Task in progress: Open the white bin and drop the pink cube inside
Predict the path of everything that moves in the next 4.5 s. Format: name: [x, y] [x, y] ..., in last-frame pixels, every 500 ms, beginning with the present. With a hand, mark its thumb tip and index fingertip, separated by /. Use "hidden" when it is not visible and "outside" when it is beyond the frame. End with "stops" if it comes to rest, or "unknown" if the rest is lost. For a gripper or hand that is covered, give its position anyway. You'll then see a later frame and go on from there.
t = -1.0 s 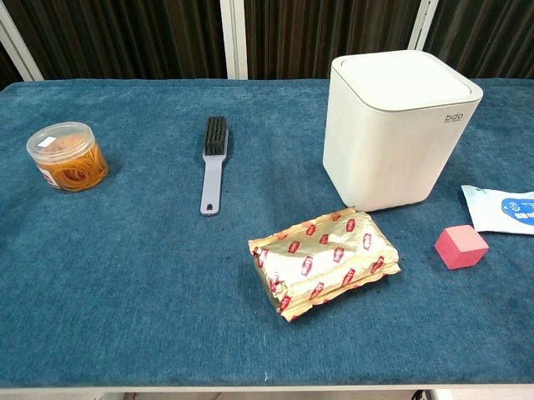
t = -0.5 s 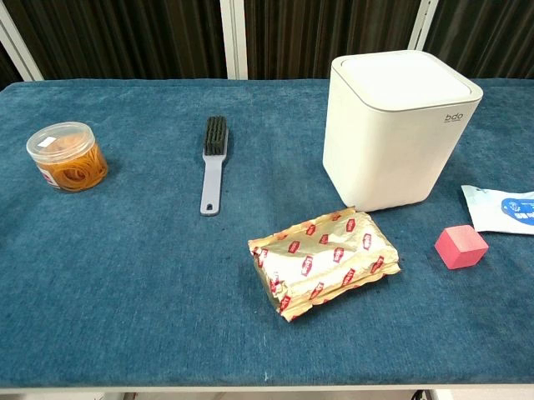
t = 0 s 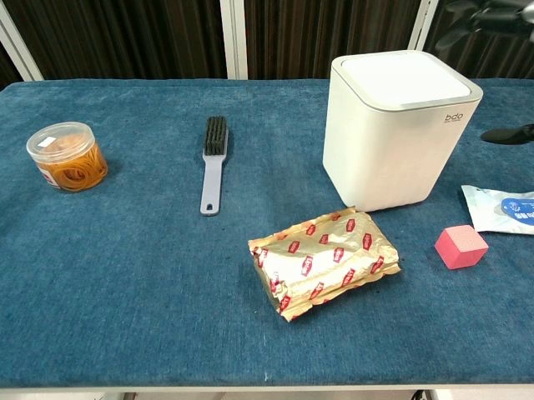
white bin with hinged lid: [398, 127] [398, 127] [397, 126] [396, 106] stops
pink cube: [461, 247] [461, 247] [461, 247] [461, 247] [461, 247] [466, 245] [473, 193] [470, 68] hidden hidden
black and silver robot hand: [482, 137]/[437, 47] [458, 156]/[421, 87] [467, 153]/[424, 68] outside [515, 248]/[469, 185] [484, 275]/[454, 225] [476, 215]/[458, 174] [467, 93]/[450, 52] [451, 77]/[431, 6] outside

